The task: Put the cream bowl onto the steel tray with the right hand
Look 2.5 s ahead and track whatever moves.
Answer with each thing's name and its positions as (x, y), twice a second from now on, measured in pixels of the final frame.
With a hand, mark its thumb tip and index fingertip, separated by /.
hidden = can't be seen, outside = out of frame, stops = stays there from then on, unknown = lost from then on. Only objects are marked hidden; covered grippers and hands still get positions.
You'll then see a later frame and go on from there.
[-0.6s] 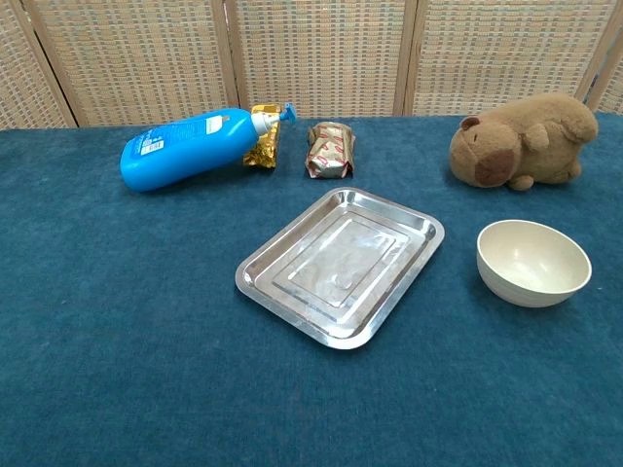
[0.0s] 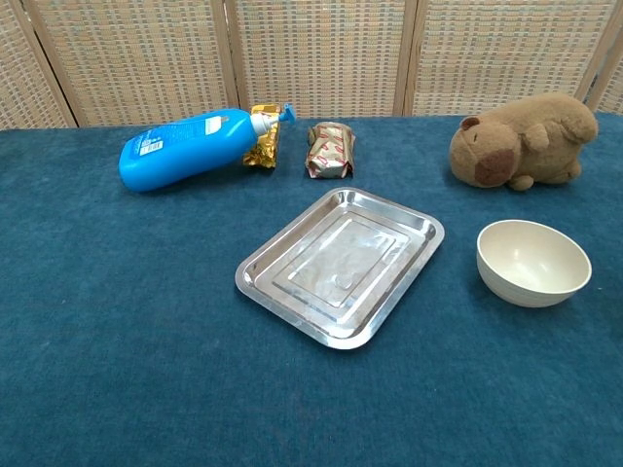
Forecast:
cream bowl: (533, 263) (533, 263) (522, 242) (455, 198) (354, 227) (356, 229)
blue pump bottle: (192, 149) (191, 150) (190, 151) (188, 152) (178, 164) (177, 165)
five-fingered robot hand: outside (590, 331)/(531, 270) (544, 291)/(541, 267) (470, 243)/(479, 225) (376, 263)/(377, 248) (382, 245)/(319, 185)

